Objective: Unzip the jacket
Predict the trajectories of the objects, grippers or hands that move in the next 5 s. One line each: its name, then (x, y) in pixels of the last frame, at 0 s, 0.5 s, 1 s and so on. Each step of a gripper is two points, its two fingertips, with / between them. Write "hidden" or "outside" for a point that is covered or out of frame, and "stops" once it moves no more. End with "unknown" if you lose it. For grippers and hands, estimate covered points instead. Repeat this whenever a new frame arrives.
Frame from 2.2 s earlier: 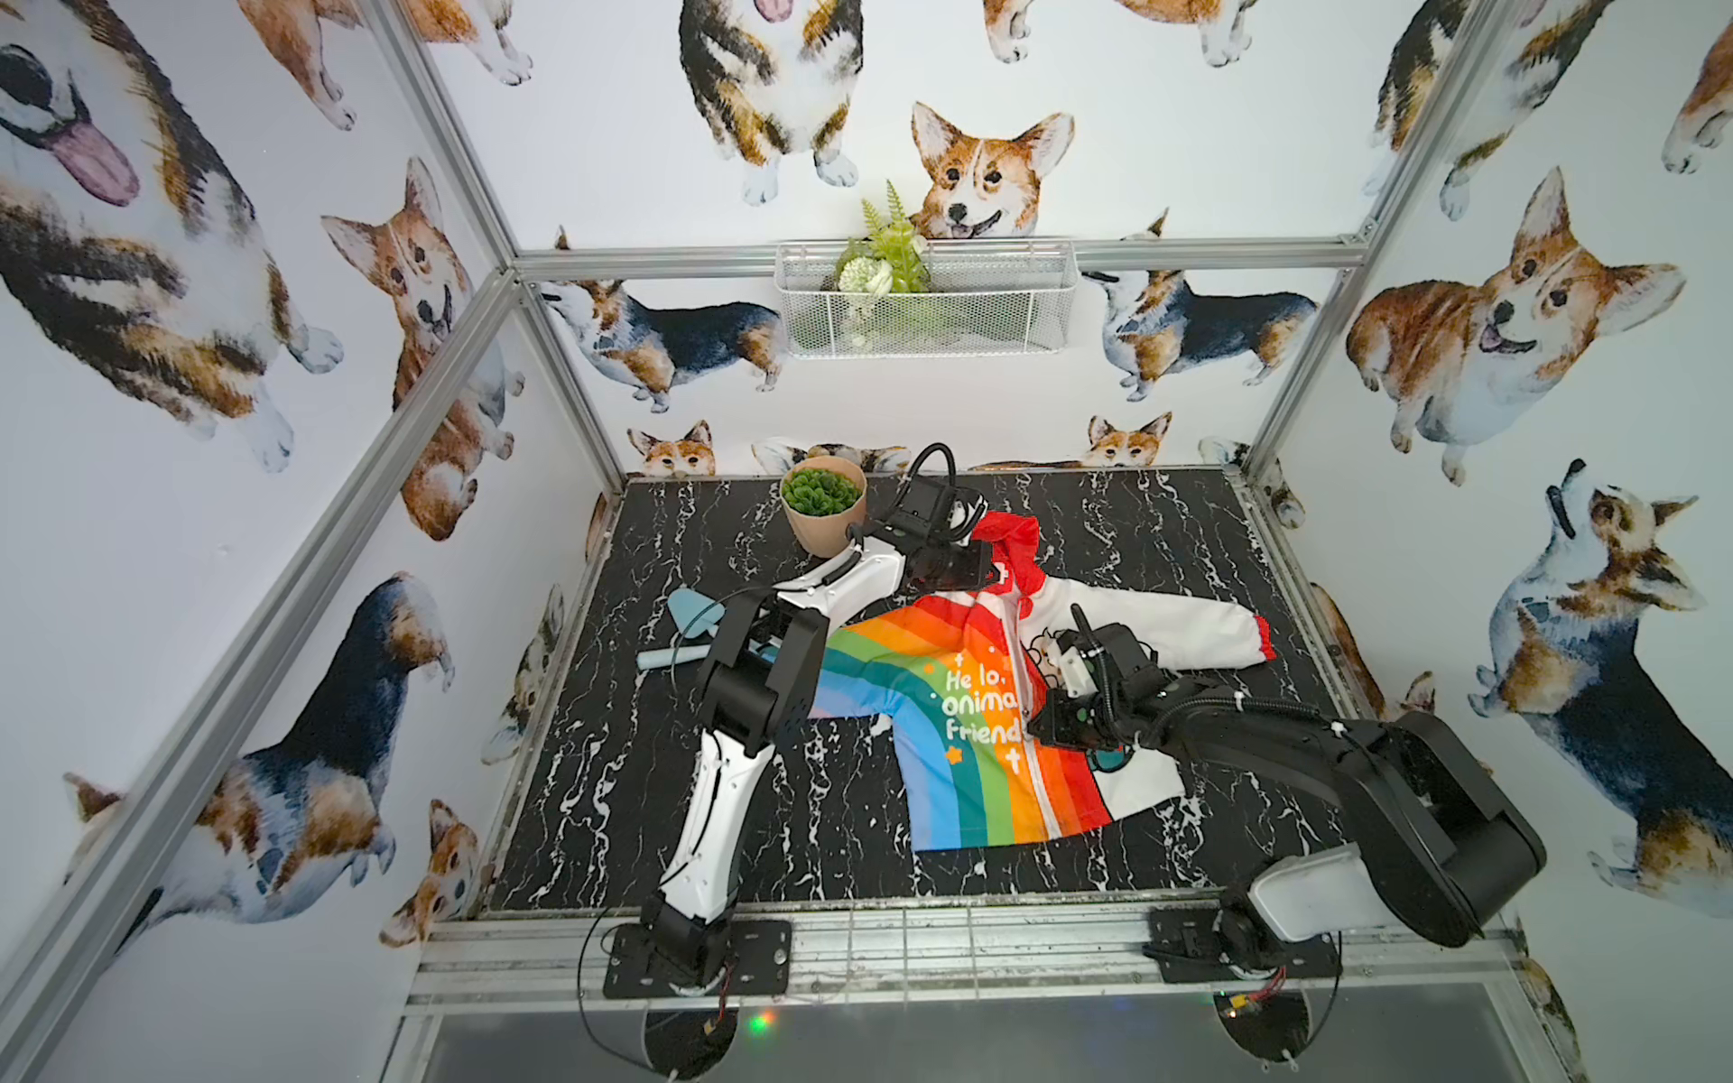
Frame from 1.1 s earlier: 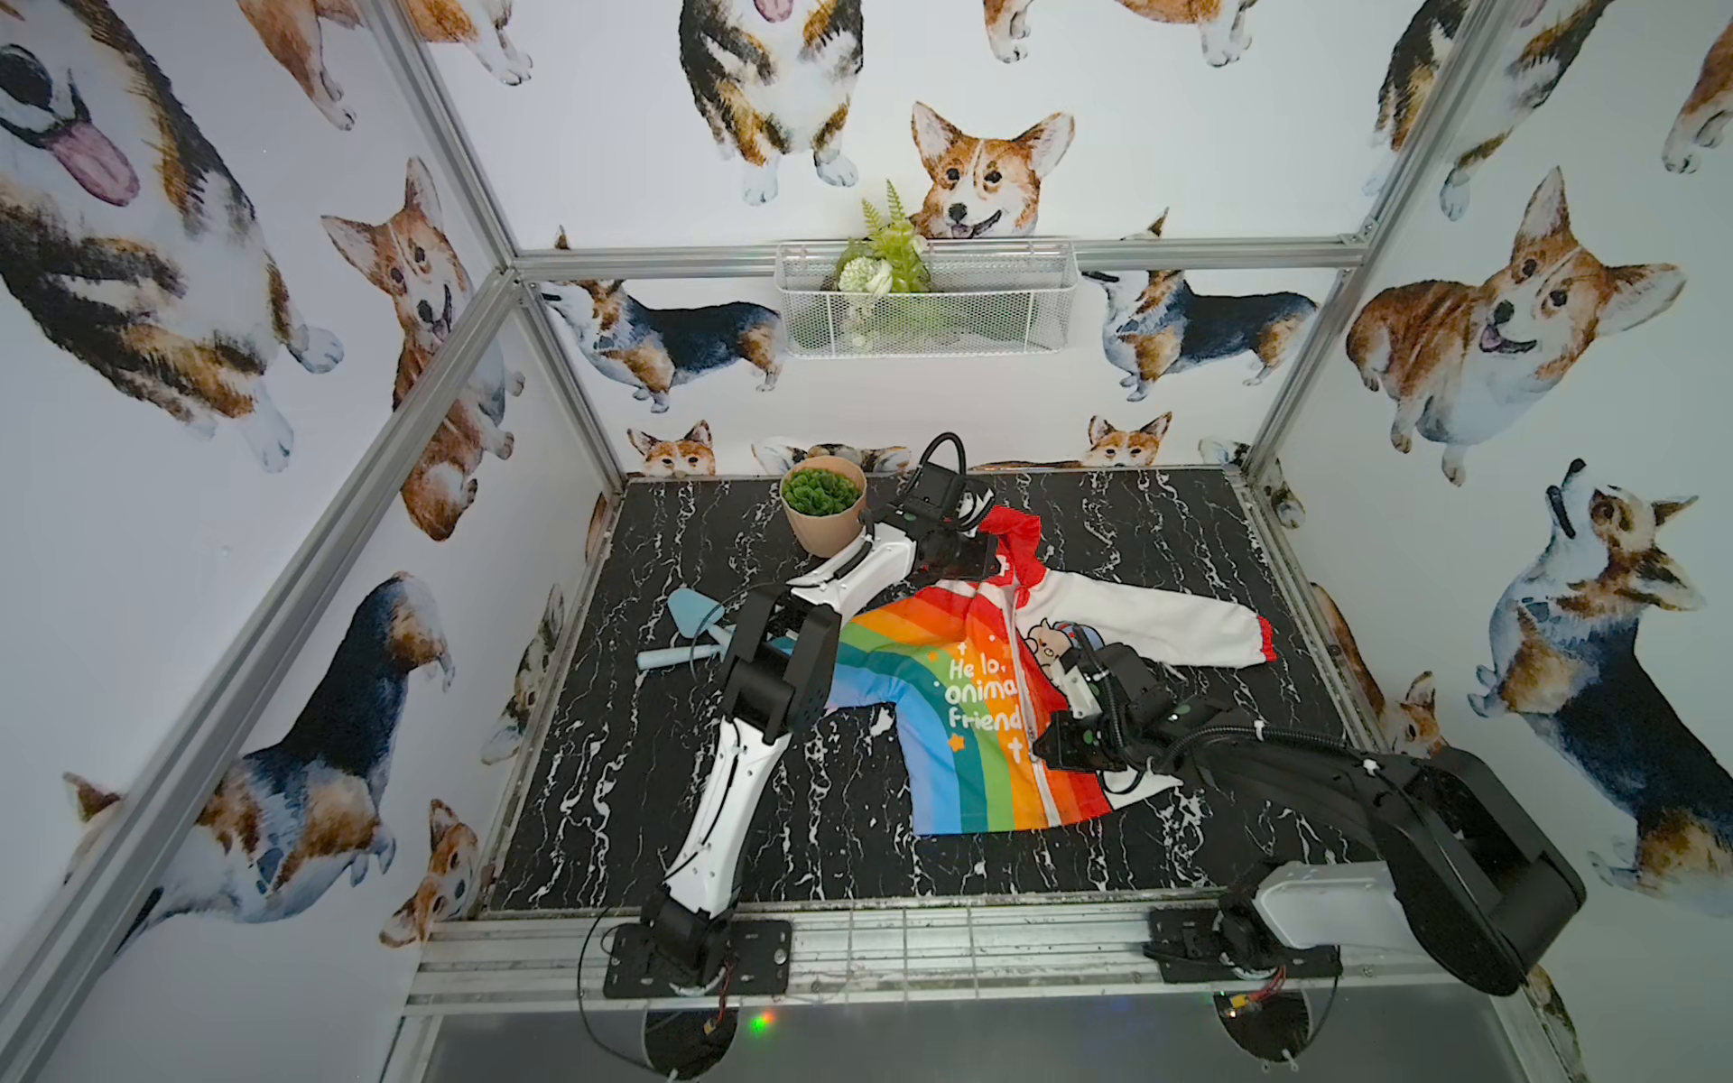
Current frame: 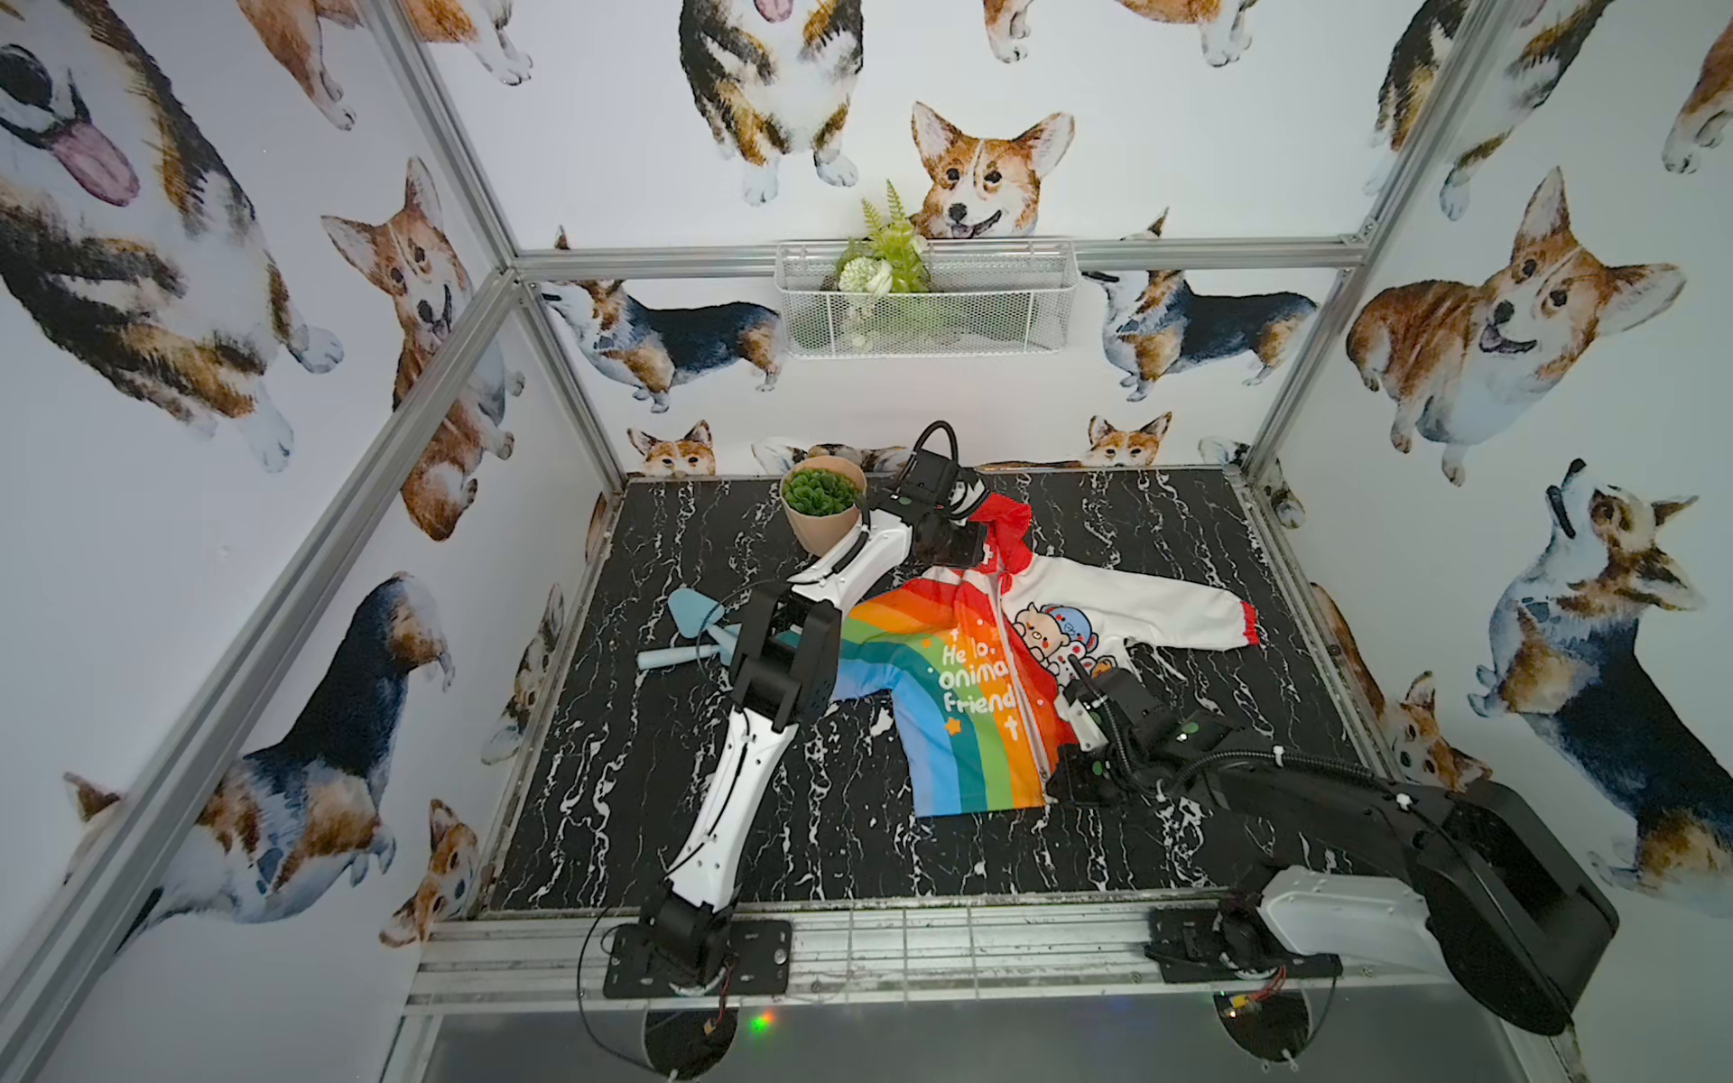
robot's left gripper: (982, 555)/(983, 555) (979, 558)/(980, 559) (977, 559)/(978, 559) (967, 535)/(1007, 538) (925, 586)/(974, 588) (868, 752)/(909, 756) (899, 788)/(931, 789) (903, 790)/(934, 791) (911, 797)/(911, 797) (889, 798)/(890, 799) (881, 799)/(882, 799)
robot's right gripper: (1049, 791)/(1049, 791) (1054, 807)/(1054, 807) (1063, 817)/(1063, 817) (1055, 778)/(1080, 779) (1134, 711)/(1166, 726) (1147, 711)/(1179, 728) (1140, 704)/(1171, 720) (1140, 703)/(1171, 718) (1141, 707)/(1176, 724) (1133, 733)/(1158, 744) (1142, 769)/(1142, 769)

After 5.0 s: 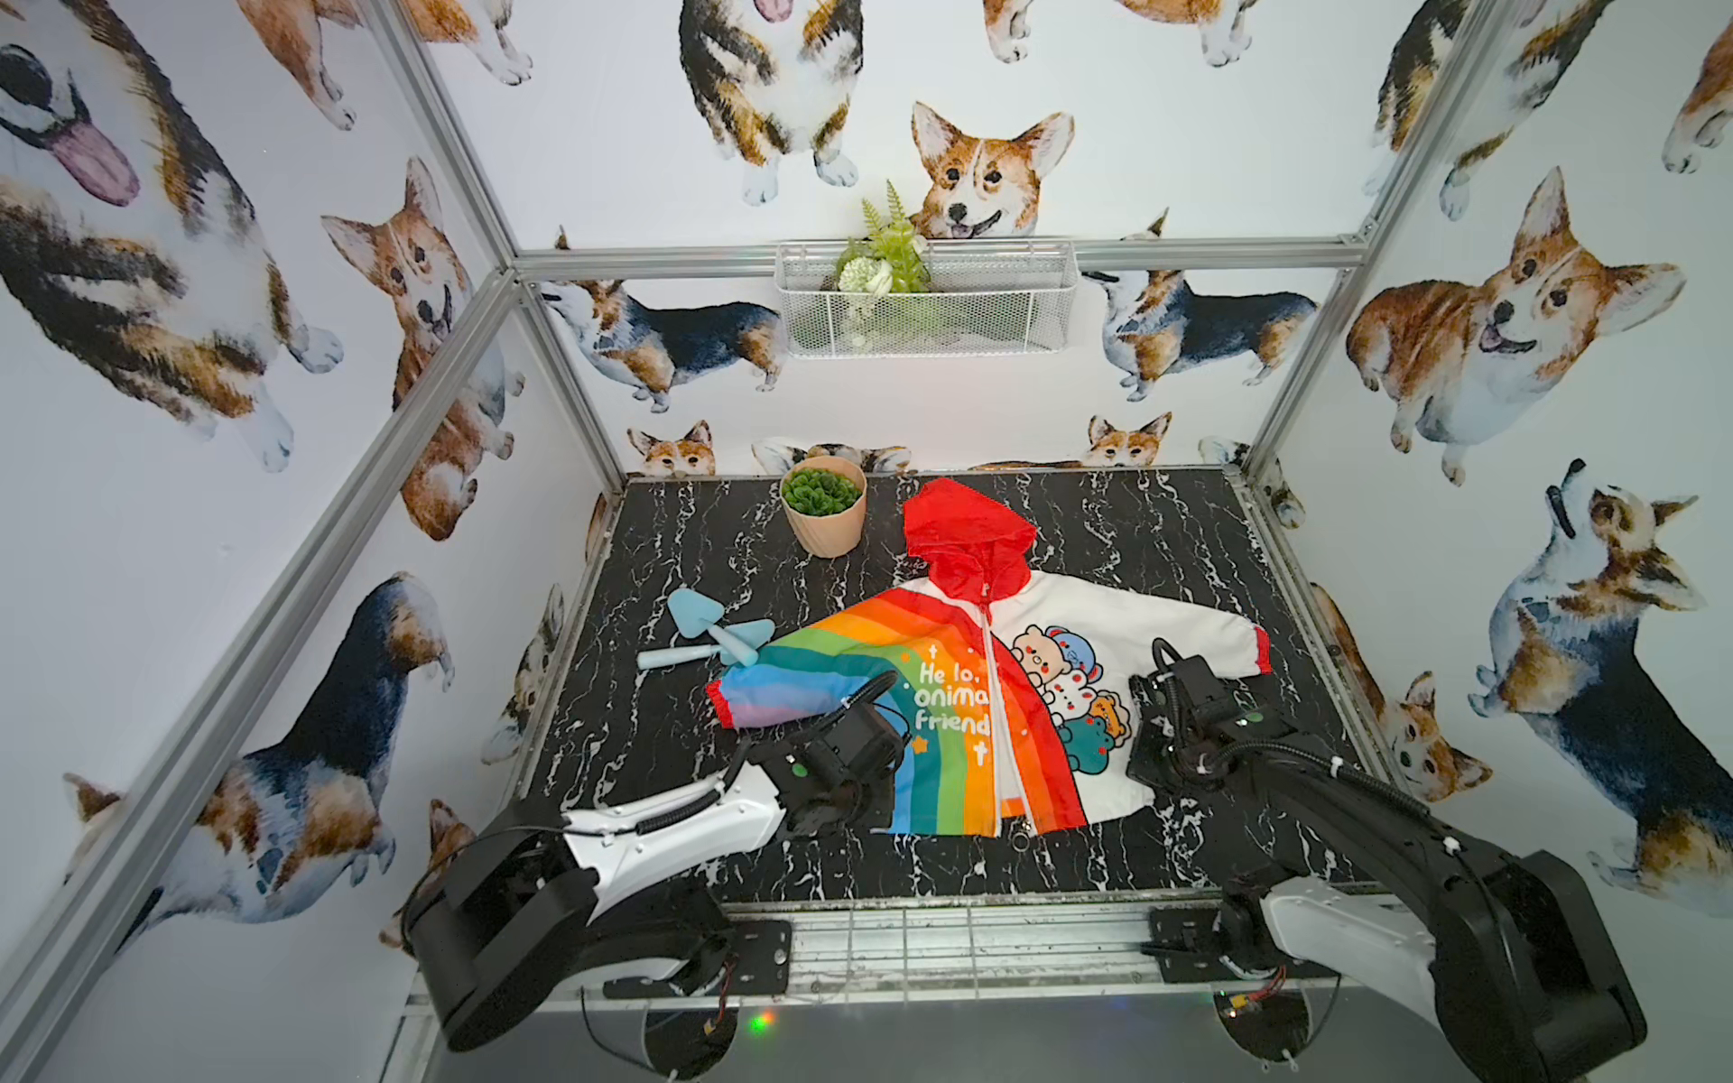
robot's left gripper: (879, 798)/(882, 798) (811, 724)/(861, 719) (757, 681)/(766, 676) (747, 675)/(748, 675) (740, 676)/(740, 676) (739, 670)/(739, 670) (730, 673)/(730, 673) (727, 674)/(727, 674) (689, 678)/(736, 639) (862, 607)/(885, 604) (936, 594)/(948, 593)
robot's right gripper: (1142, 771)/(1143, 771) (1158, 704)/(1190, 721) (1163, 659)/(1172, 665) (1199, 646)/(1202, 648) (1239, 666)/(1239, 667) (1238, 662)/(1239, 662) (1247, 667)/(1248, 667) (1258, 675)/(1258, 675) (1252, 639)/(1268, 656) (1086, 597)/(1089, 598) (1033, 598)/(1033, 598)

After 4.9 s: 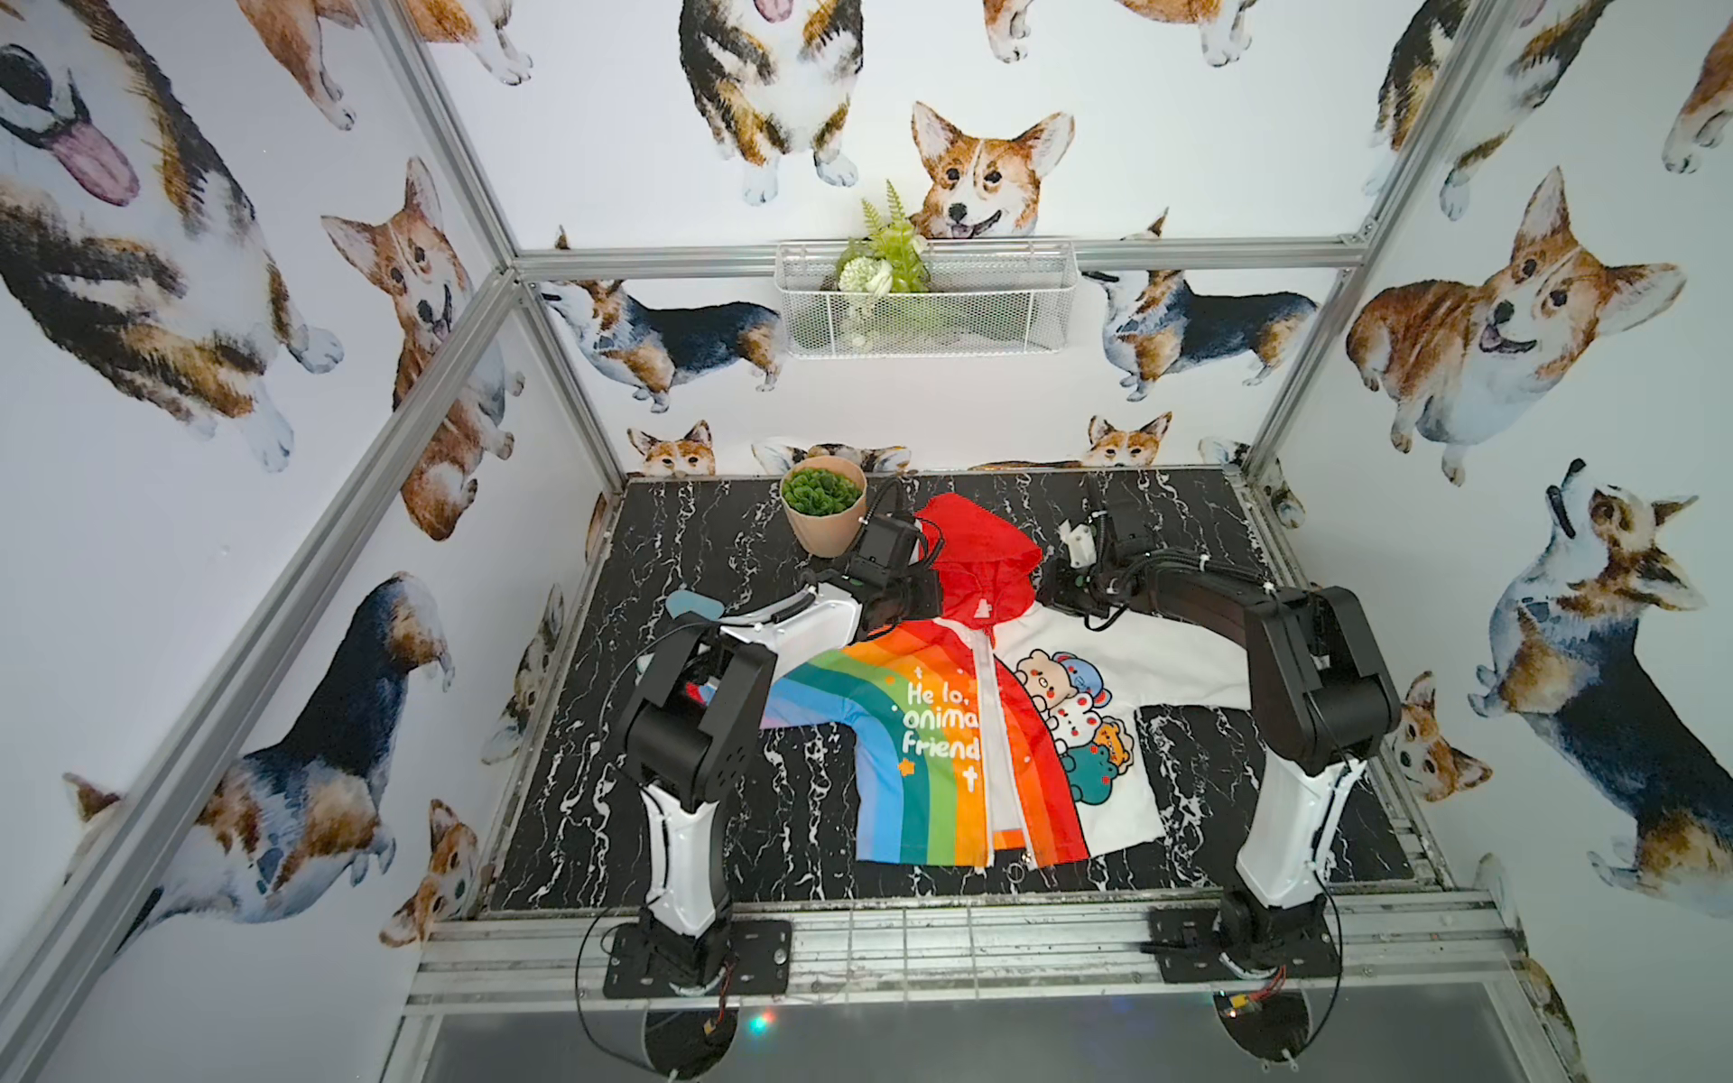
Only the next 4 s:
robot's left gripper: (928, 593)/(942, 592) (936, 601)/(947, 600) (929, 602)/(939, 600) (928, 570)/(978, 563) (774, 602)/(841, 595) (670, 653)/(741, 635) (687, 639)/(753, 631) stops
robot's right gripper: (1038, 596)/(1039, 596) (1029, 603)/(1029, 603) (1035, 598)/(1036, 598) (1045, 567)/(1076, 577) (1147, 587)/(1205, 614) (1198, 604)/(1266, 629) (1175, 615)/(1243, 627) (1159, 634)/(1225, 641) (1159, 626)/(1225, 633)

